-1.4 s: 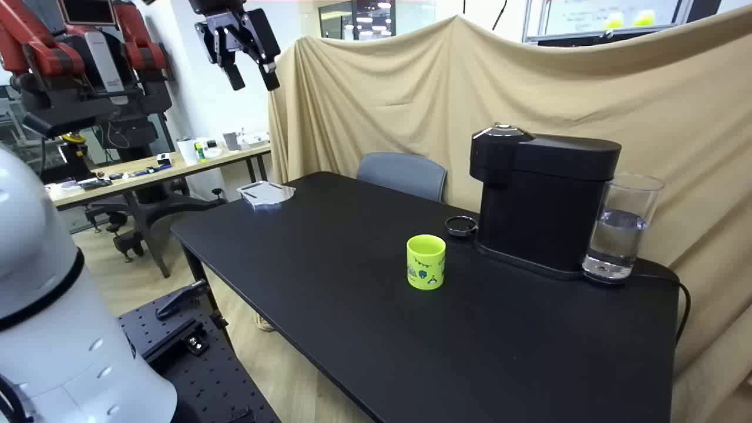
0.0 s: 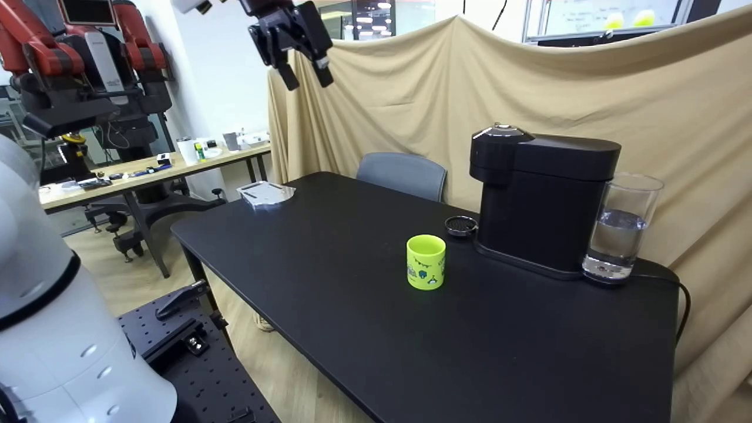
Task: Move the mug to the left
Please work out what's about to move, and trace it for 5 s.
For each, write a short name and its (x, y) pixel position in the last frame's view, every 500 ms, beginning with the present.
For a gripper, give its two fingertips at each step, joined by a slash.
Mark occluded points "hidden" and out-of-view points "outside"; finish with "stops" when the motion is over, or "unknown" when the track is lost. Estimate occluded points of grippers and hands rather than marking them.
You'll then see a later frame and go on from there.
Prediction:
lime green patterned mug: (425, 262) (425, 262) (425, 262) (425, 262) (425, 262) (425, 262) (425, 262) (425, 262) (425, 262) (423, 254) (420, 241)
gripper: (328, 83)/(297, 87) (400, 130)/(365, 129) (408, 147)/(368, 144) (411, 157)/(371, 156) (427, 196)/(389, 191) (435, 216)/(399, 210) (431, 220)/(396, 213) (425, 243)/(390, 234) (421, 258)/(398, 252) (416, 257)/(411, 256) (418, 255)/(414, 254)

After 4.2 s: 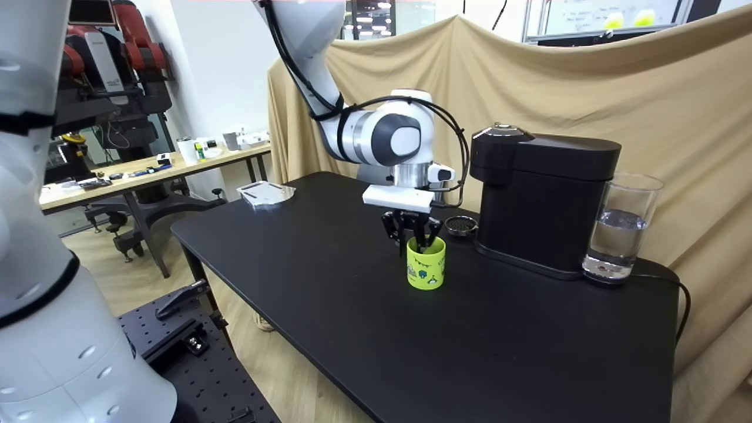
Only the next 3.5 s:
lime green patterned mug: (425, 262) (422, 249) (419, 236) (409, 225) (378, 224) (371, 229) stops
gripper: (420, 258)/(404, 255) (417, 257)/(413, 256) (417, 245)/(414, 244) (396, 218)/(393, 218) (364, 218)/(361, 218) (357, 225)/(354, 225) (360, 225)/(350, 225) (367, 223)/(341, 222)

